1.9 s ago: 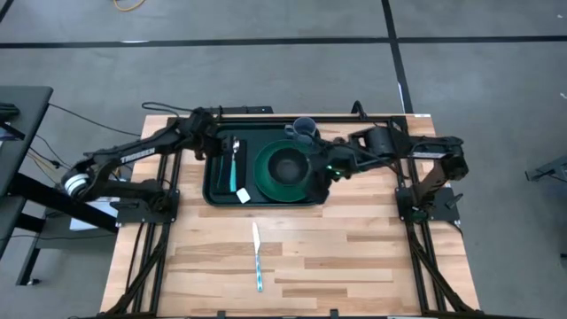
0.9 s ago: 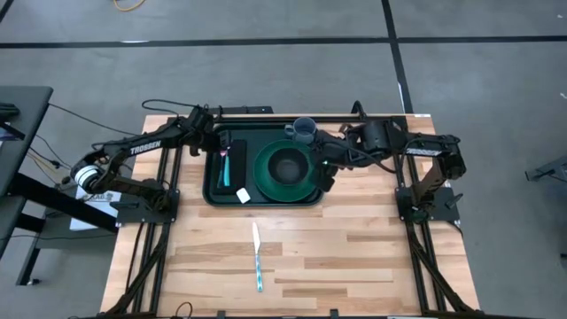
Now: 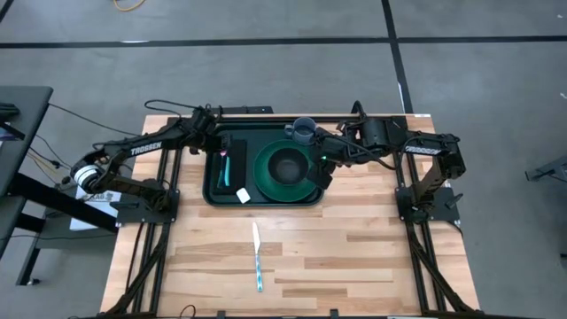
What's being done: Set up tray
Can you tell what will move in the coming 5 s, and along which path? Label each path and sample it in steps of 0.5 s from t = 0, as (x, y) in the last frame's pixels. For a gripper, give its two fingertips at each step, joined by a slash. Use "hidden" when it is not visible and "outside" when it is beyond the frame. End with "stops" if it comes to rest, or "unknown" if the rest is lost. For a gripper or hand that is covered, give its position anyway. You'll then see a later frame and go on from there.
robot's left gripper: (226, 147)/(228, 147) (228, 149)/(232, 149) (238, 160)/(240, 161) (237, 202)/(239, 203) (239, 236)/(242, 237) (249, 261)/(253, 262) (251, 263)/(253, 263) (253, 262)/(260, 260) (255, 270)/(264, 270) (253, 266)/(258, 266) (254, 265)/(254, 265)
robot's right gripper: (317, 159)/(321, 152) (320, 161)/(324, 154) (336, 172)/(339, 164) (346, 189)/(351, 183) (343, 197)/(347, 192) (352, 200)/(357, 195) (360, 202)/(362, 195) (365, 198)/(366, 191) stops

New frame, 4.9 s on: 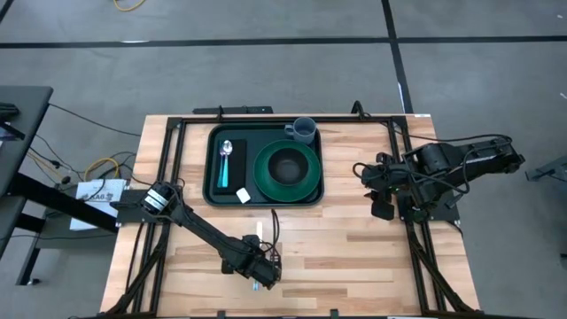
knife with light blue handle: (258, 255) (253, 253) (243, 208) (230, 171) (230, 158) (233, 152) (234, 158) (234, 160) stops
robot's left gripper: (253, 265)/(254, 265) (248, 262)/(249, 262) (243, 225)/(244, 225) (228, 181)/(229, 181) (238, 167)/(239, 167) (234, 161)/(235, 161) (234, 167)/(235, 167) (234, 167)/(235, 167) (234, 172)/(235, 172) (237, 170)/(238, 169) (237, 171)/(240, 171)

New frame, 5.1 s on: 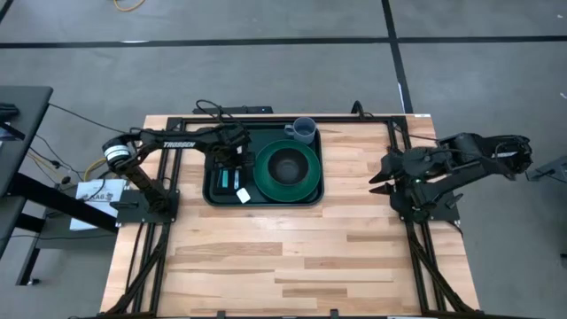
robot's left gripper: (237, 170)/(241, 170) (247, 150)/(251, 150) (243, 126)/(247, 125) (243, 124)/(247, 124) (247, 128)/(250, 128) (253, 128)/(256, 128) (228, 134)/(229, 138) (194, 172)/(191, 176) (204, 186)/(201, 191) (214, 187)/(213, 192) (221, 186)/(221, 191)
robot's right gripper: (370, 192)/(370, 184) (376, 198)/(372, 191) (405, 190)/(399, 182) (388, 202)/(384, 193) (362, 214)/(359, 206) (358, 206)/(355, 199) stops

